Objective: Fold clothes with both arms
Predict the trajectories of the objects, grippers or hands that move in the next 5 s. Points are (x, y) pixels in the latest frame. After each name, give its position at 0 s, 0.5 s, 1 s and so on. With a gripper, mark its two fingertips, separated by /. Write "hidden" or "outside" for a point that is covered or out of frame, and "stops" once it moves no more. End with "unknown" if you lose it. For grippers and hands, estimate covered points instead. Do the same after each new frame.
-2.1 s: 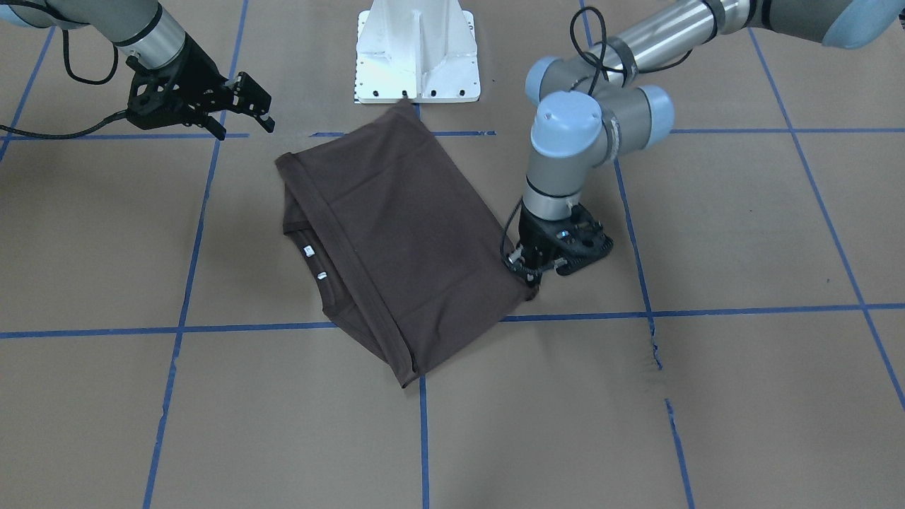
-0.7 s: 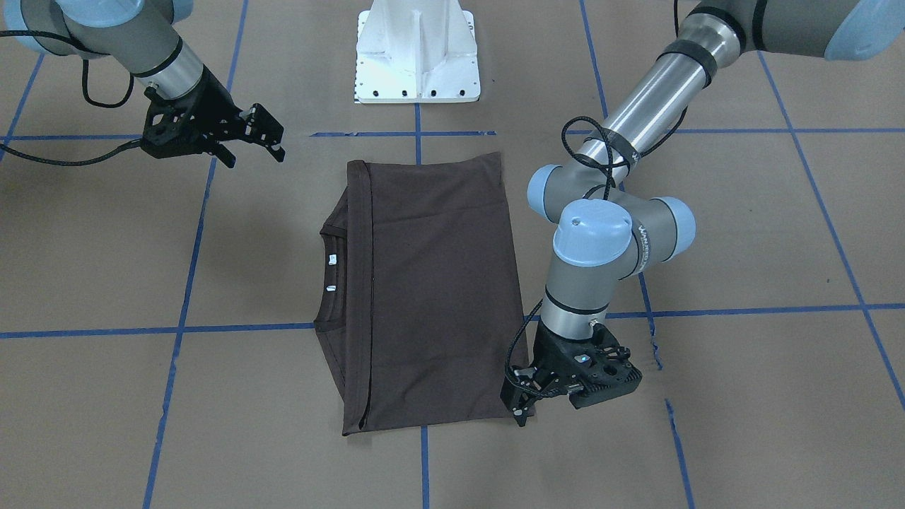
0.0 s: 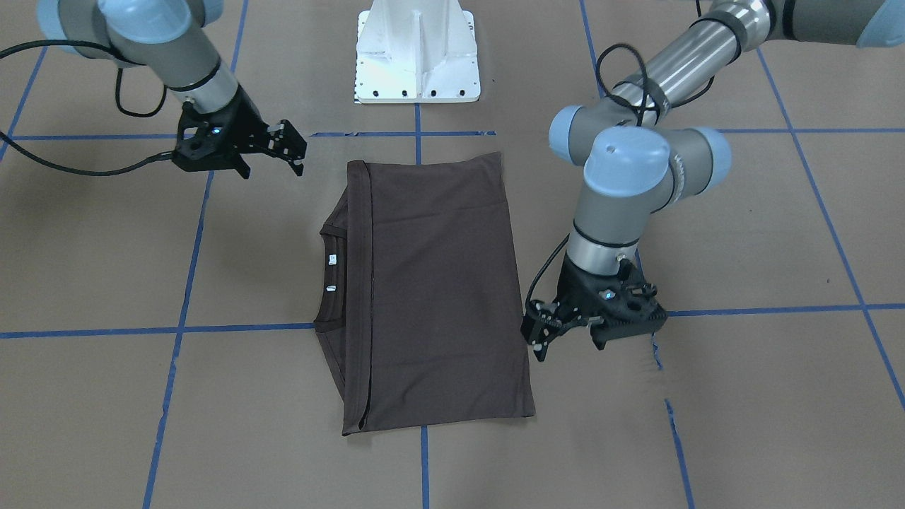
robot's left gripper: (594, 348)/(540, 358) (595, 260)/(541, 264) (588, 228)/(535, 230) (589, 227)/(536, 229) (590, 228)/(538, 231) (589, 228)/(537, 231) (587, 227)/(535, 230) (575, 222)/(524, 225) (568, 218)/(517, 220) (552, 202)/(504, 207) (512, 158)/(473, 170)
robot's right gripper: (300, 173)/(252, 176) (358, 165)/(307, 165) (384, 174)/(337, 174) (382, 178)/(337, 177) (375, 182)/(330, 181) (368, 183)/(323, 182) (360, 182)/(314, 180) (341, 186)/(294, 185) (310, 182)/(261, 183) (330, 170)/(279, 174) (351, 157)/(300, 164)

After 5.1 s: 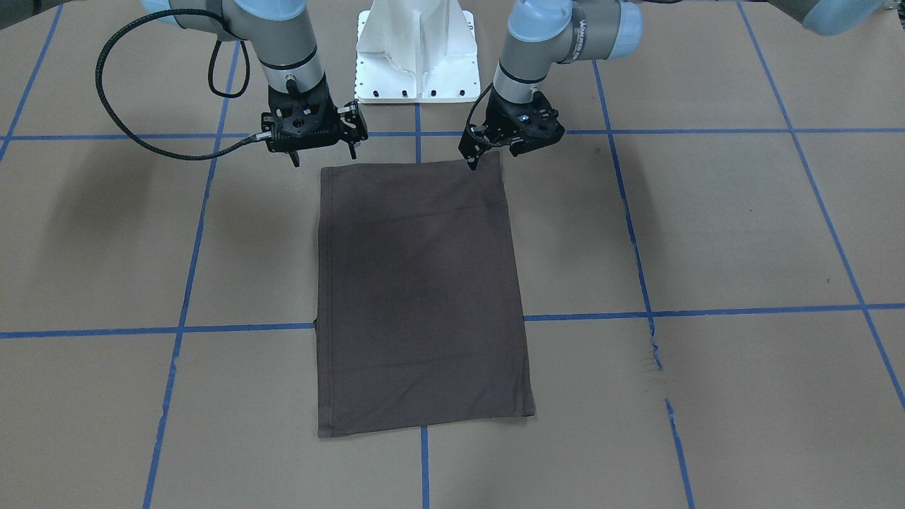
robot's left gripper: (511, 156)/(472, 168) (506, 152)/(472, 165) (501, 158)/(475, 167) (496, 164)/(481, 170) (487, 165)/(486, 165) stops
robot's right gripper: (352, 157)/(301, 164) (353, 157)/(302, 164) (353, 157)/(301, 165) (353, 157)/(301, 165) (353, 157)/(301, 164) (366, 151)/(317, 147) (383, 168)/(342, 154) (379, 179)/(343, 159) (378, 178)/(343, 157) stops

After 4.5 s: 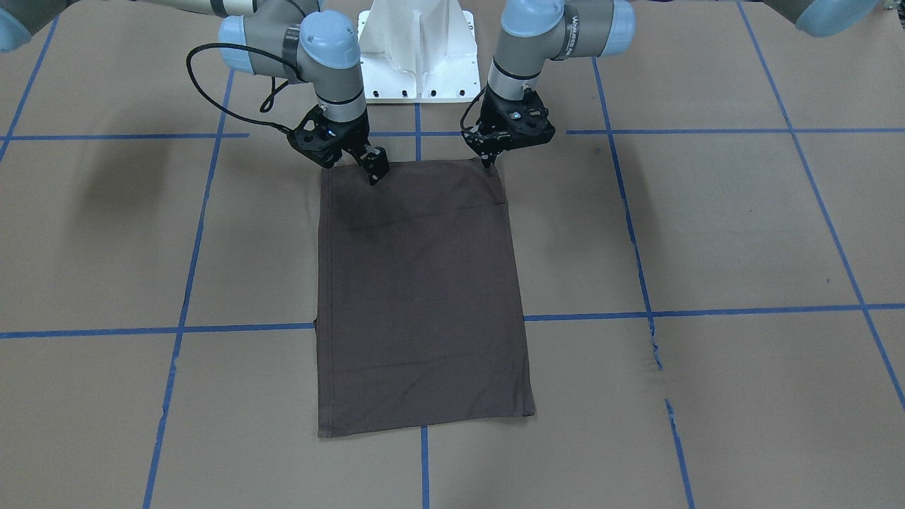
dark brown T-shirt: (420, 297) (419, 295) (417, 293) (414, 288) (414, 284) (418, 259) (426, 217) (428, 211) (430, 239) (431, 263) (432, 271)
robot's left gripper: (487, 166)/(486, 166) (486, 165)/(485, 165) (486, 165)/(485, 165) (485, 165)/(484, 165) (482, 163)/(481, 163) (479, 138)/(478, 138) (500, 87)/(499, 87) (485, 81)/(484, 81) (488, 155)/(487, 155) (503, 203)/(502, 203) (516, 268)/(515, 268)
robot's right gripper: (374, 183)/(340, 161) (372, 181)/(344, 163) (372, 178)/(351, 165) (371, 172)/(369, 171) (375, 170)/(373, 169) (375, 152)/(373, 151) (373, 109)/(371, 109) (376, 125)/(374, 124) (381, 195)/(379, 194) (388, 245)/(386, 244) (390, 288)/(388, 287)

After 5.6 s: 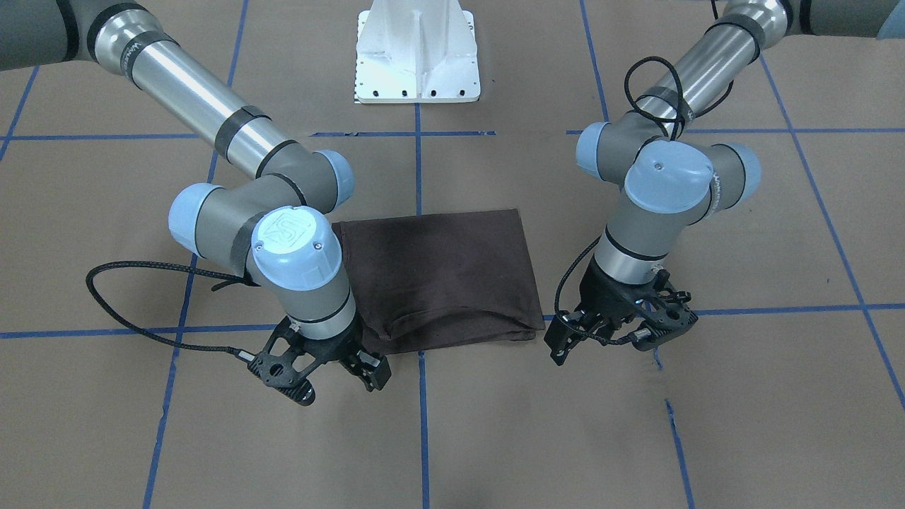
robot's left gripper: (596, 344)/(557, 360) (682, 324)/(632, 331) (900, 295)/(835, 291) outside outside outside outside stops
robot's right gripper: (370, 383)/(334, 362) (253, 394)/(196, 375) outside outside outside outside outside outside outside outside outside

